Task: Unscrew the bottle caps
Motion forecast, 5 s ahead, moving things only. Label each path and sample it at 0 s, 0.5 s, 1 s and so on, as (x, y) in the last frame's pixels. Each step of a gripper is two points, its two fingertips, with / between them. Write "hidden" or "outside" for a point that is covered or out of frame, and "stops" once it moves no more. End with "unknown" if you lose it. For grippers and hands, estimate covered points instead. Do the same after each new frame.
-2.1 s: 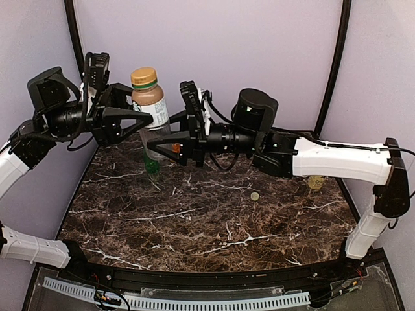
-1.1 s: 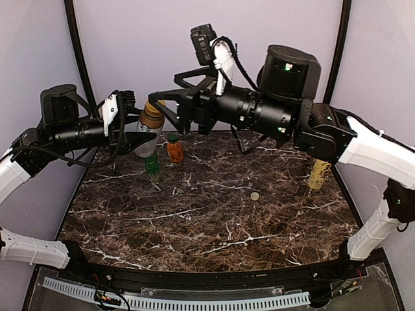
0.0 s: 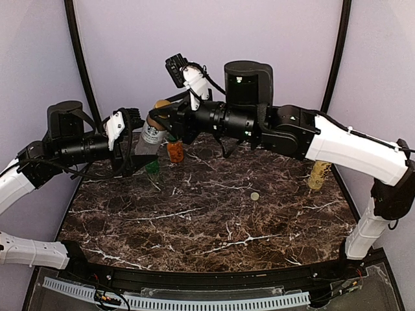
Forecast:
clear coffee bottle with white label: (152, 133) (152, 129) (150, 121) (145, 116) (143, 123) (144, 141) (140, 179) (138, 184) (140, 177) (147, 153) (148, 135)
orange-gold bottle cap: (162, 107) (166, 104) (168, 109) (171, 114) (172, 123) (171, 138) (167, 171) hidden hidden (173, 145) (172, 127)
robot's left gripper: (146, 123)/(157, 156) (150, 130)/(156, 148) (141, 117)/(147, 132) (133, 101)/(138, 116) (134, 103)/(138, 117) (136, 124)/(139, 141) (140, 178)/(138, 195) (141, 183)/(138, 200) (147, 178)/(144, 195) (146, 141)/(150, 158) (140, 126)/(146, 141)
robot's right gripper: (151, 113)/(162, 105) (154, 109)/(164, 102) (163, 107)/(186, 100) (161, 111)/(182, 111) (165, 116)/(174, 117) (161, 134)/(168, 128) (159, 186)/(159, 169) (162, 192)/(159, 174) (159, 205)/(155, 158) (163, 133)/(187, 112) (164, 110)/(187, 111)

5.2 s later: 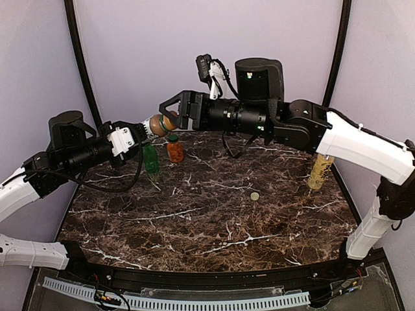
clear coffee bottle with white label: (148, 130) (148, 130) (147, 129) (145, 145) (140, 194) (144, 193) (148, 192) (148, 187) (147, 178) (144, 167) (146, 166)
orange-gold bottle cap: (172, 121) (172, 120) (172, 121) (169, 138) (163, 193) hidden hidden hidden (278, 204) stops
robot's left gripper: (140, 125)/(146, 141) (141, 126)/(146, 141) (140, 123)/(146, 138) (143, 142)/(146, 158) (148, 190)/(144, 207) (147, 192)/(144, 209) (145, 189)/(144, 206) (146, 186)/(144, 202) (147, 179)/(146, 196) (149, 173)/(148, 190) (149, 171)/(148, 189)
robot's right gripper: (161, 108)/(182, 110) (162, 113)/(177, 115) (164, 118)/(175, 119) (162, 142)/(169, 134) (156, 208)/(152, 189) (221, 115)/(229, 105) (276, 187)/(284, 184) (272, 206)/(284, 203) (237, 168)/(255, 159) (154, 165)/(158, 127) (141, 155)/(143, 142)

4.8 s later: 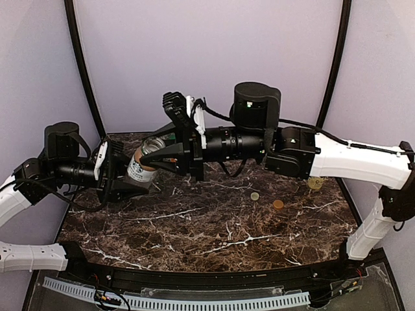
clear coffee bottle with white label: (143, 165) (163, 166) (251, 153) (279, 157) stops
green plastic bottle: (150, 156) (150, 156) (150, 156) (150, 156) (150, 156) (150, 156) (150, 156) (150, 156) (150, 156) (150, 156) (145, 148)
robot's left gripper: (149, 173)/(148, 190) (145, 158)/(147, 197) (136, 167)/(144, 201) (132, 164)/(140, 197) (132, 162)/(141, 196) (131, 162)/(141, 196) (130, 145)/(144, 170) (129, 137)/(143, 152) (135, 136)/(151, 145) (143, 140)/(150, 144) (144, 141)/(149, 144)
robot's right gripper: (142, 157)/(143, 144) (155, 150)/(157, 138) (244, 133)/(252, 128) (277, 140)/(285, 140) (277, 143)/(285, 143) (271, 147)/(291, 145) (277, 111)/(300, 110) (273, 102)/(293, 100) (273, 110)/(293, 109) stops

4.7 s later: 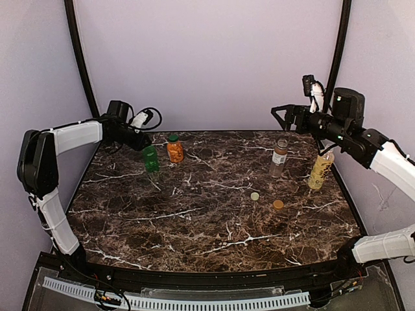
green plastic bottle: (150, 155) (141, 141) (150, 147) (149, 147) (150, 140) (153, 123) (146, 117) (142, 118) (134, 121) (128, 122) (127, 120)
green bottle cap: hidden hidden (141, 122) (140, 121) (144, 113) (153, 94) (149, 86) (145, 87) (144, 101) (147, 113) (147, 116)
robot's left gripper: (145, 140)/(150, 143) (139, 128)/(143, 133) (146, 121)/(145, 131) (145, 123)/(143, 134) (146, 104)/(144, 131) (129, 109)/(140, 136) (145, 113)/(152, 128) (146, 112)/(150, 123) (131, 111)/(140, 126) (120, 108)/(130, 122) (123, 110)/(132, 125)
robot's right gripper: (272, 111)/(292, 110) (258, 121)/(274, 113) (182, 153)/(194, 128) (152, 170)/(162, 146) (151, 165)/(157, 151) (152, 140)/(160, 130) (142, 141)/(150, 130) (137, 141)/(146, 130) (156, 120)/(171, 111) (148, 105)/(166, 105) (139, 109)/(157, 108)

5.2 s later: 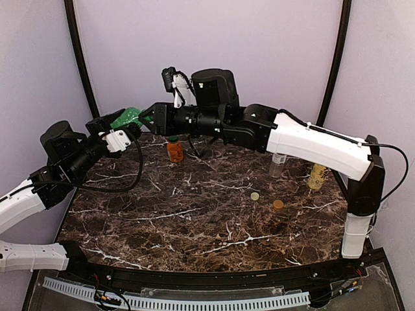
green plastic bottle: (127, 120) (127, 125) (139, 142) (139, 137) (138, 130) (137, 127) (136, 131) (136, 155) (135, 175) (137, 175) (144, 141)
green bottle cap: (147, 117) (148, 122) (161, 133) (161, 129) (161, 124) (161, 123) (160, 127) (159, 148) hidden hidden (167, 133)
robot's left gripper: (123, 110)/(132, 125) (124, 114)/(135, 135) (134, 132)/(145, 160) (137, 138)/(144, 157) (130, 121)/(138, 139) (128, 116)/(135, 133) (127, 119)/(135, 136) (134, 148)/(139, 167) (143, 180)/(141, 201) (145, 173)/(144, 193) (139, 131)/(145, 149)
robot's right gripper: (141, 117)/(153, 116) (144, 125)/(150, 124) (158, 138)/(163, 135) (158, 141)/(165, 137) (168, 117)/(182, 121) (159, 122)/(169, 125) (158, 124)/(162, 125) (154, 148)/(157, 143) (158, 183)/(157, 172) (161, 198)/(157, 163) (172, 116)/(190, 111)

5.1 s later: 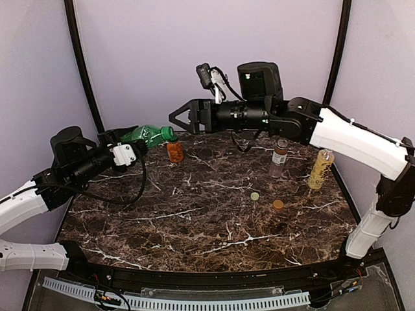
green plastic bottle: (145, 137) (142, 130) (142, 130) (142, 130) (140, 148) (139, 179) (139, 187) (142, 170) (141, 150) (141, 142) (141, 143)
green bottle cap: (167, 133) (165, 127) (164, 126) (164, 127) (163, 143) (162, 168) hidden (164, 162) (164, 144) (164, 137) (164, 137)
robot's left gripper: (137, 127)/(144, 144) (132, 118)/(140, 135) (132, 117)/(140, 134) (132, 118)/(139, 135) (135, 133)/(141, 152) (145, 180)/(143, 200) (147, 184)/(144, 205) (144, 150)/(149, 171) (134, 132)/(143, 150) stops
robot's right gripper: (170, 119)/(188, 117) (161, 115)/(170, 118) (161, 120)/(171, 123) (162, 125)/(167, 126) (158, 140)/(162, 136) (162, 186)/(160, 175) (165, 205)/(156, 175) (173, 155)/(188, 110) (166, 114)/(187, 114) (157, 130)/(174, 131) (161, 136)/(166, 136)

